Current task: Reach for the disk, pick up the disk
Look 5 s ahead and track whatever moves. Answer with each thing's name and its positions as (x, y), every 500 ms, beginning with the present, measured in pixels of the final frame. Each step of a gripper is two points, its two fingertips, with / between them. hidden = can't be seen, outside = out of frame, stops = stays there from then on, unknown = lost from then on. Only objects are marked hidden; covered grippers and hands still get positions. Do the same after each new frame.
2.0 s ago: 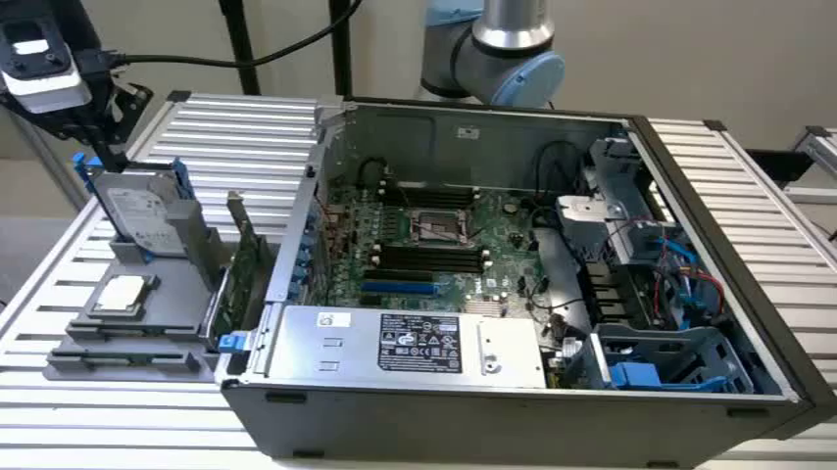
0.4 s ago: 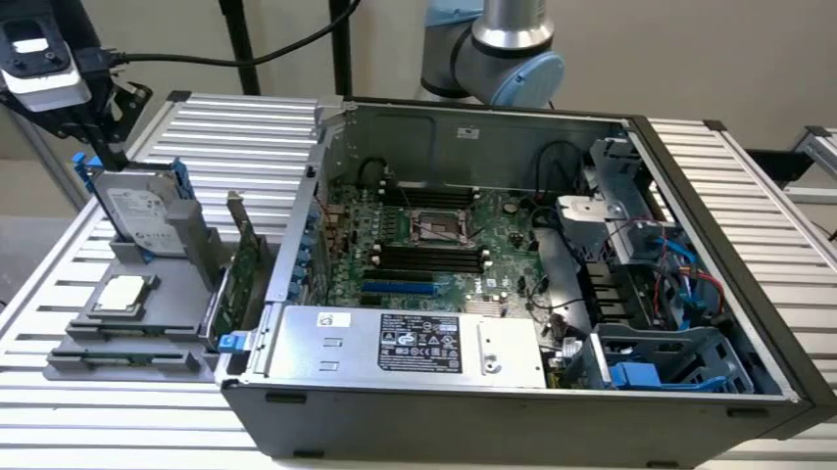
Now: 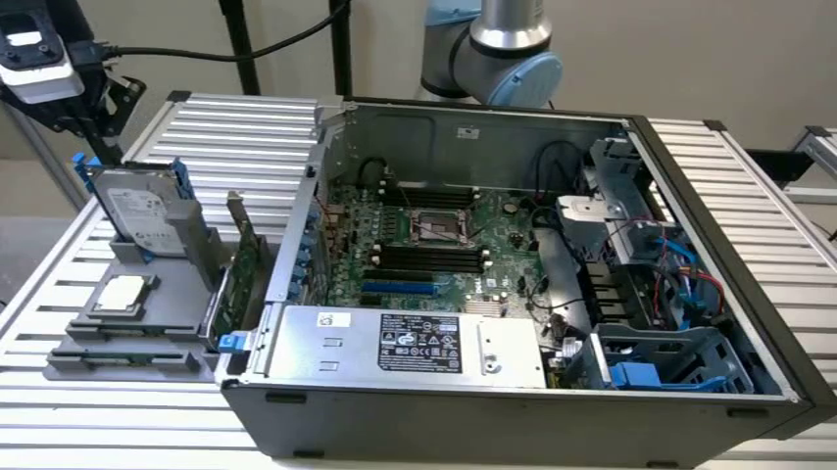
gripper: (117, 163)/(116, 163) (103, 157)/(103, 157) (99, 156)/(98, 156) (98, 155)/(98, 155) stops

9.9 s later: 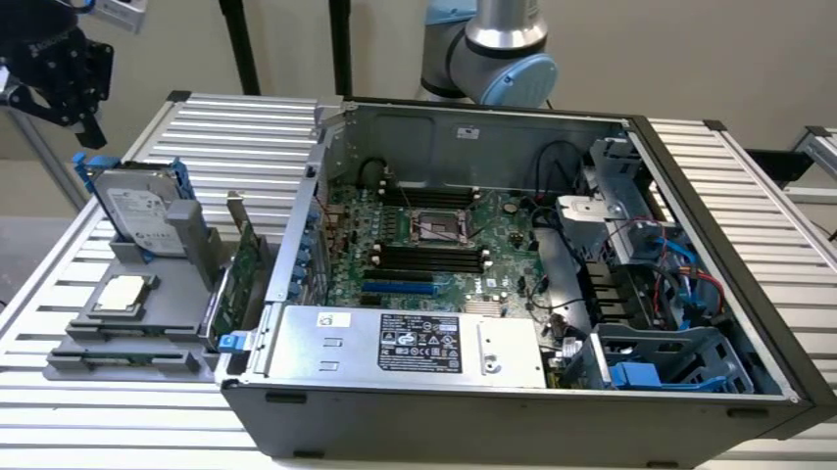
gripper: (99, 148)/(99, 148) (99, 148)/(99, 148) (99, 148)/(99, 149) (98, 149)/(98, 149) (101, 147)/(97, 153) (108, 146)/(95, 163) (114, 148)/(96, 172) (116, 154)/(99, 178) (119, 160)/(101, 184) (121, 167)/(105, 191) (124, 173)/(108, 198)

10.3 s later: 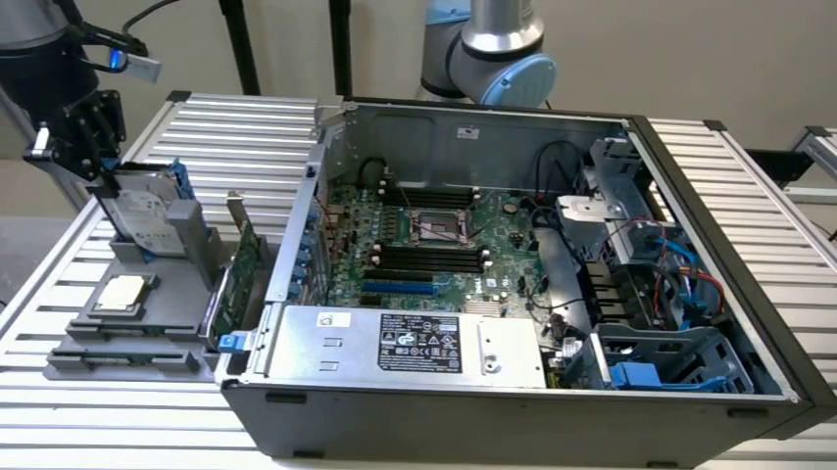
hard disk in blue caddy: (148, 210) (148, 209) (146, 205) (142, 195) (137, 185) (132, 172) (129, 156) (130, 141) (137, 125) (145, 107) (160, 96)
gripper: (123, 185)/(115, 198) (123, 185)/(115, 198) (121, 182)/(113, 195) (117, 174)/(108, 186) (109, 159)/(100, 172) (100, 143)/(90, 156) (97, 127)/(86, 139) (96, 109)/(86, 121) (101, 91)/(90, 102) (110, 72)/(99, 84) (122, 56)/(111, 68)

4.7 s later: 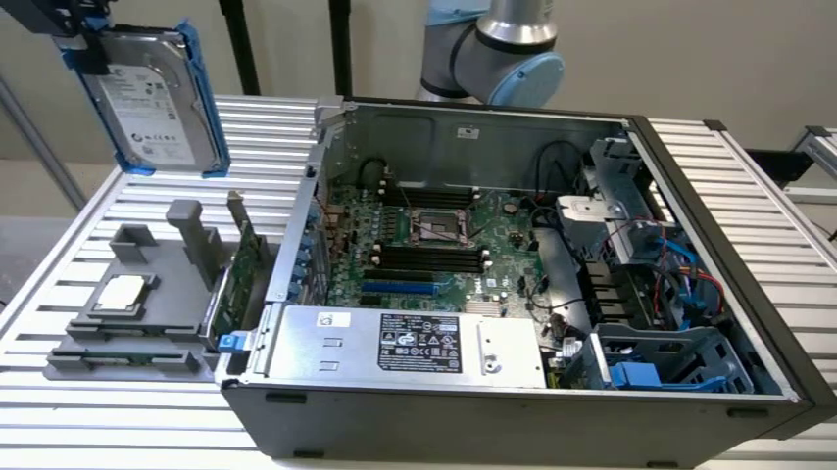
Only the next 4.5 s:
hard disk in blue caddy: (150, 101) (167, 92) (186, 88) (209, 89) (233, 90) (256, 95) (281, 99) (306, 102) (332, 106) (356, 109)
gripper: (114, 65)/(103, 77) (129, 52)/(118, 64) (150, 50)/(140, 62) (173, 50)/(164, 62) (196, 51)/(188, 64) (220, 55)/(213, 67) (245, 58)/(238, 72) (270, 62)/(264, 76) (295, 66)/(290, 80) (320, 70)/(317, 84)

